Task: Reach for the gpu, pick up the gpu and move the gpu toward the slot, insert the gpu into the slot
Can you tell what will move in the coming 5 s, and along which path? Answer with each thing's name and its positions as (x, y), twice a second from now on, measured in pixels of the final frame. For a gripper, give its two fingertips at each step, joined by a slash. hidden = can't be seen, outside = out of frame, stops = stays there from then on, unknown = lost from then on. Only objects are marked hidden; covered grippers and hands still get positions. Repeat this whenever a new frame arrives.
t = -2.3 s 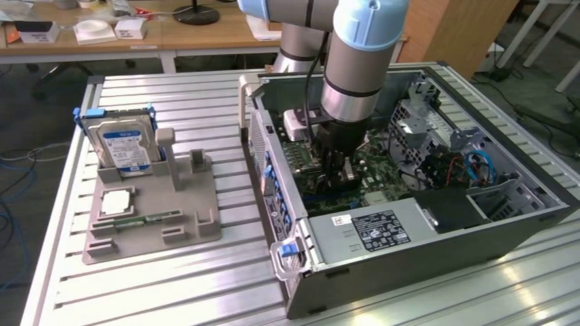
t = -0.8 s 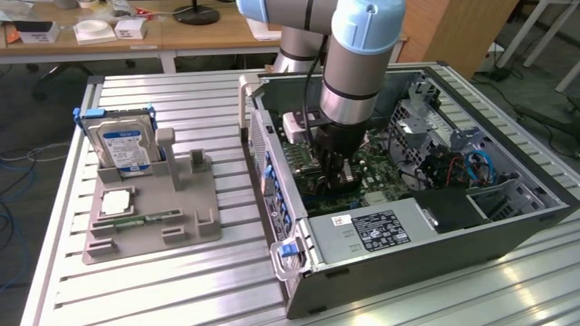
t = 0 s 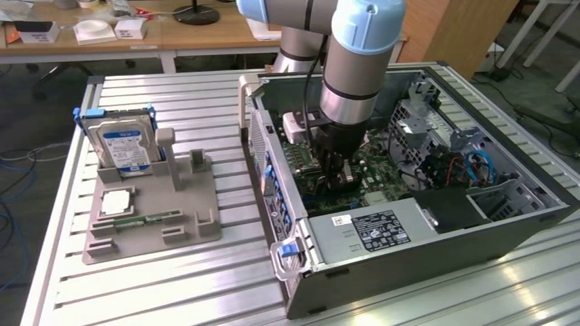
gripper: (324, 186)/(327, 193) (324, 186)/(327, 193) (324, 186)/(327, 193) (323, 185)/(327, 194) (323, 185)/(328, 194) (324, 183)/(328, 193) (325, 180)/(329, 190) (326, 177)/(330, 187) (326, 175)/(331, 185) (327, 172)/(332, 182) (329, 171)/(332, 177)

